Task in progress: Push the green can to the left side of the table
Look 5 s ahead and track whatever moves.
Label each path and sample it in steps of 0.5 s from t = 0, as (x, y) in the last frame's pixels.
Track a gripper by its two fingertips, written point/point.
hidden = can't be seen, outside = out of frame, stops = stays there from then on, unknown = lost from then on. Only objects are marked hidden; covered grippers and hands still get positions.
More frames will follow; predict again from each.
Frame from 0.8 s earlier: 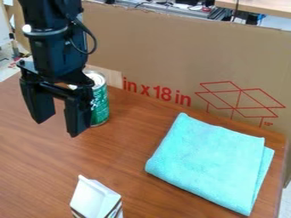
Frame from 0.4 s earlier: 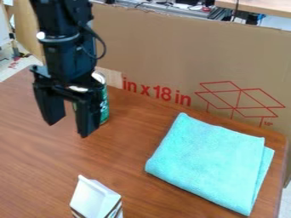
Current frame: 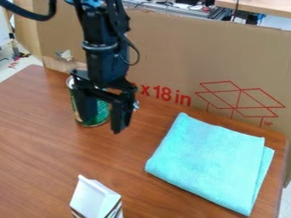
green can: (90, 99) (90, 99) (85, 97) (79, 95) (57, 90) (28, 86) (17, 85) (12, 85) (7, 85) stops
black robot gripper: (90, 119)/(119, 131) (106, 113)/(133, 124) (103, 106)/(129, 115) (96, 98)/(122, 105) (75, 90)/(100, 96) (45, 88)/(70, 94) (44, 90)/(70, 97) (50, 91)/(77, 100) (56, 93)/(85, 104) (59, 93)/(88, 105) (59, 94)/(88, 106)

